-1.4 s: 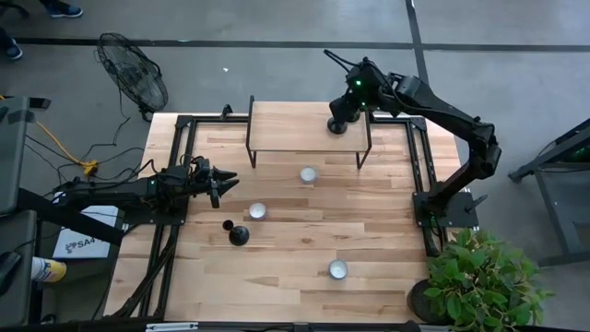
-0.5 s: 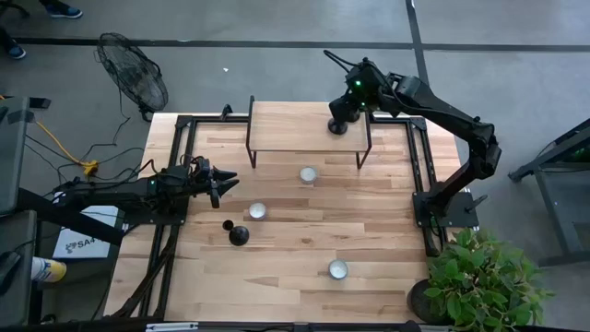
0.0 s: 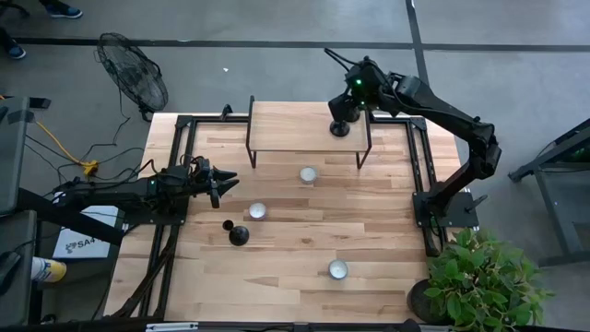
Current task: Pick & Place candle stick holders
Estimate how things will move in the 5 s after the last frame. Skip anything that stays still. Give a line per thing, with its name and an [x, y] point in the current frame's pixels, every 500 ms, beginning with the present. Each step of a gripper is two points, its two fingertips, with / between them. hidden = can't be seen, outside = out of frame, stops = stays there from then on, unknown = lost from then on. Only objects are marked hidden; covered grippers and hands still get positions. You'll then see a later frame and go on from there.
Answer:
robot's left gripper: [237, 176]/[239, 182] [237, 176]/[239, 182] [237, 176]/[239, 182] [237, 176]/[239, 182] [237, 176]/[239, 182] [238, 185]/[239, 192] [238, 197]/[236, 205] [232, 200]/[229, 208] [231, 196]/[230, 203] [229, 205]/[227, 212] [227, 211]/[224, 218]
robot's right gripper: [339, 100]/[351, 94] [340, 99]/[351, 93] [356, 98]/[368, 91] [372, 120]/[384, 111] [363, 152]/[372, 143] [358, 165]/[366, 155] [357, 171]/[364, 160] stops

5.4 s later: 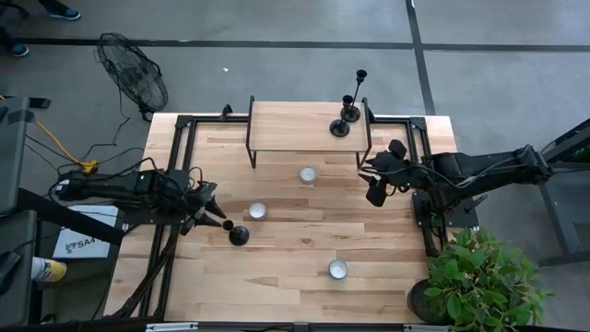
robot's left gripper: [225, 218]/[221, 226] [227, 215]/[224, 223] [227, 215]/[224, 223] [226, 218]/[223, 226] [228, 216]/[224, 225] [230, 213]/[225, 224] [231, 214]/[224, 229] [233, 214]/[225, 229] [237, 219]/[228, 234] stops

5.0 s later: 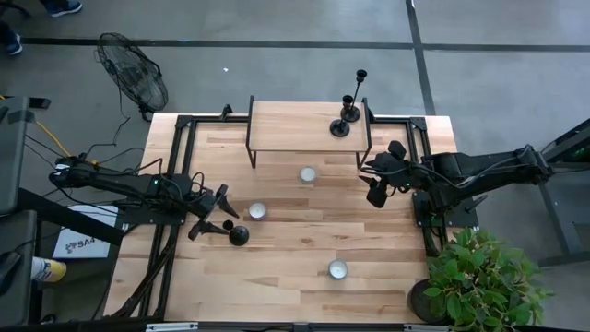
short black candlestick holder: [236, 233] [236, 233] [237, 232] [237, 233] [246, 219] [250, 210] [257, 201] [276, 197] [293, 198] stops
robot's left gripper: [238, 218]/[229, 234] [238, 219]/[229, 233] [236, 223]/[231, 230] [236, 222]/[232, 229] [241, 207]/[238, 215] [241, 201]/[238, 209] [249, 190]/[248, 198] [278, 189]/[278, 197] [291, 189]/[291, 197] stops
robot's right gripper: [359, 176]/[365, 164] [359, 176]/[365, 164] [359, 176]/[365, 164] [359, 177]/[364, 165] [344, 183]/[348, 170] [300, 199]/[302, 186] [286, 203]/[287, 189] [282, 201]/[283, 186] [282, 203]/[283, 189] [283, 199]/[283, 193] [286, 195]/[286, 192]

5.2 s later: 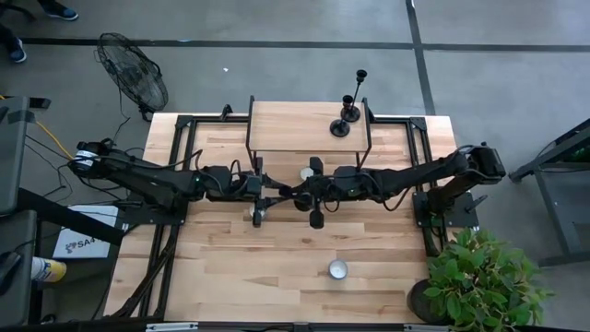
short black candlestick holder: [297, 198] [304, 184] [312, 171] [333, 154] [344, 146] [337, 145] [326, 148] [329, 145] [345, 135] [353, 127] [353, 125]
robot's left gripper: [291, 188]/[291, 197] [290, 181]/[291, 199] [273, 174]/[273, 193] [252, 169]/[253, 187] [250, 170]/[252, 187] [249, 172]/[250, 188] [248, 175]/[250, 191] [246, 177]/[248, 193] [237, 170]/[239, 185] stops
robot's right gripper: [286, 196]/[286, 194] [288, 190]/[288, 188] [302, 167]/[303, 165] [328, 147]/[329, 145] [340, 138]/[342, 137] [333, 138]/[334, 137] [319, 138]/[321, 136] [325, 136]/[327, 135] [348, 125]/[350, 124] [352, 118]/[354, 117] [352, 115]/[355, 114]

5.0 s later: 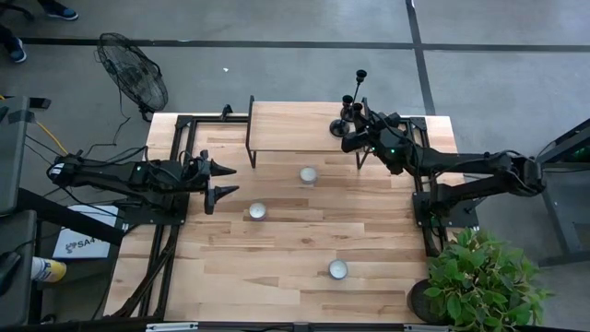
robot's left gripper: [236, 171]/[239, 186] [236, 171]/[239, 186] [236, 171]/[239, 186] [236, 171]/[239, 186] [236, 171]/[239, 186] [236, 172]/[239, 187] [236, 172]/[239, 186] [236, 172]/[239, 186] [235, 173]/[238, 187] [237, 179]/[240, 193] [244, 207]/[243, 221]
robot's right gripper: [352, 115]/[355, 114] [350, 112]/[352, 112] [350, 113]/[352, 112] [349, 114]/[352, 112] [349, 116]/[353, 115] [349, 118]/[358, 114] [357, 127]/[366, 121] [355, 141]/[363, 135] [351, 161]/[357, 153] [350, 176]/[354, 166] [350, 182]/[353, 172]

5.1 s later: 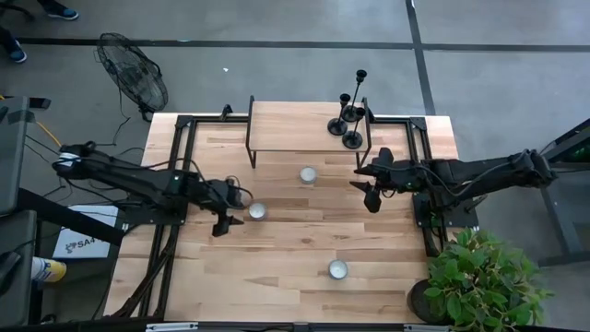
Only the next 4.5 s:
white candle in glass: [258, 212] [258, 212] [258, 212] [258, 212] [258, 212] [258, 212] [258, 212] [258, 213] [260, 211] [271, 192]
robot's left gripper: [245, 209]/[244, 223] [254, 211]/[251, 225] [256, 212]/[253, 223] [256, 212]/[254, 221] [257, 212]/[255, 222] [257, 211]/[254, 221] [257, 212]/[255, 219] [256, 215]/[255, 217] [259, 218]/[259, 218] [274, 197]/[274, 197]

